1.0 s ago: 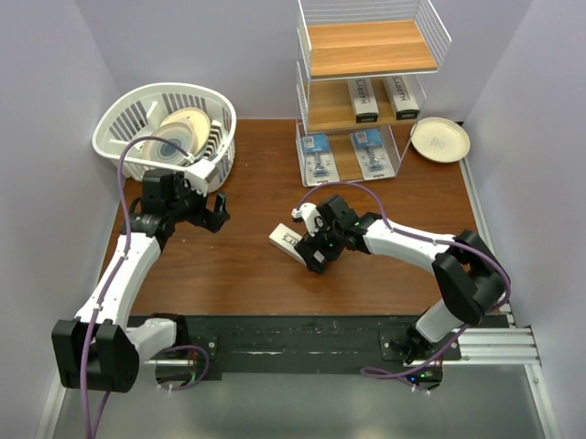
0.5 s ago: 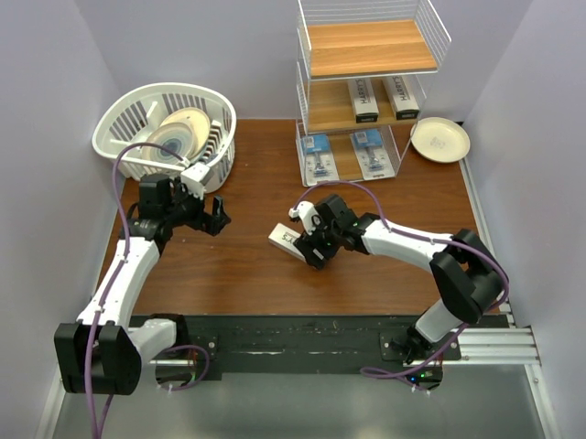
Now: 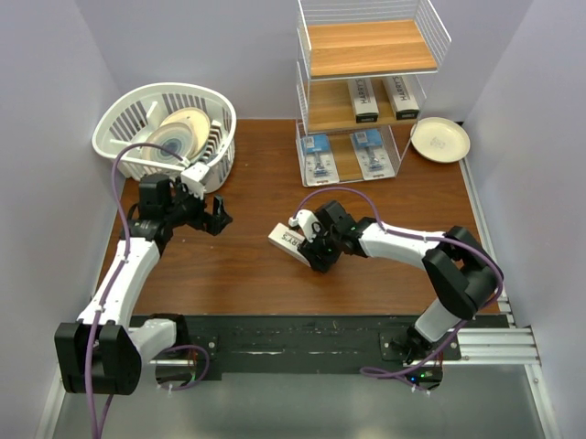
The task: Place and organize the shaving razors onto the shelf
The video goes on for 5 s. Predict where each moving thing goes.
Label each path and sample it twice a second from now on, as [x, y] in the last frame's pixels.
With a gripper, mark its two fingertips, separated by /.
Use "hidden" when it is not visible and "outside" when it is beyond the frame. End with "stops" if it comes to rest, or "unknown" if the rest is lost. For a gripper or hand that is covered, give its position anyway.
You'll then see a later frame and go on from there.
white Harry's razor box: [295, 246] [294, 182] [326, 144] [326, 129] [325, 124] [319, 110] [316, 105] [317, 114] stops
robot's left gripper: [206, 205]/[231, 218] [211, 205]/[235, 215] [214, 178]/[237, 187] [214, 178]/[237, 186] [214, 184]/[237, 192] [214, 188]/[237, 196] [214, 190]/[236, 199] stops
robot's right gripper: [313, 267]/[321, 253] [308, 212]/[322, 199] [330, 180]/[348, 172] [327, 163]/[344, 158] [325, 156]/[342, 152] [315, 141]/[332, 137] [307, 133]/[331, 127] [303, 126]/[336, 119] [314, 150]/[343, 133] [326, 152]/[350, 135] [322, 144]/[338, 132]

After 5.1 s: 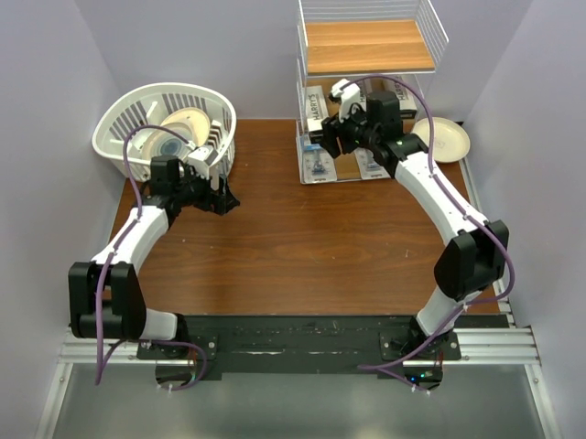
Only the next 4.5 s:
white Harry's razor box: [317, 112] [315, 105] [314, 102] [314, 101] [314, 101] [314, 99] stops
robot's right gripper: [321, 142]/[337, 130] [319, 134]/[332, 125] [318, 129]/[331, 120] [317, 129]/[330, 120] [318, 128]/[330, 120] [318, 126]/[329, 119] [314, 123]/[324, 117] [315, 121]/[323, 115] [313, 120]/[325, 113] [330, 131]/[360, 113]

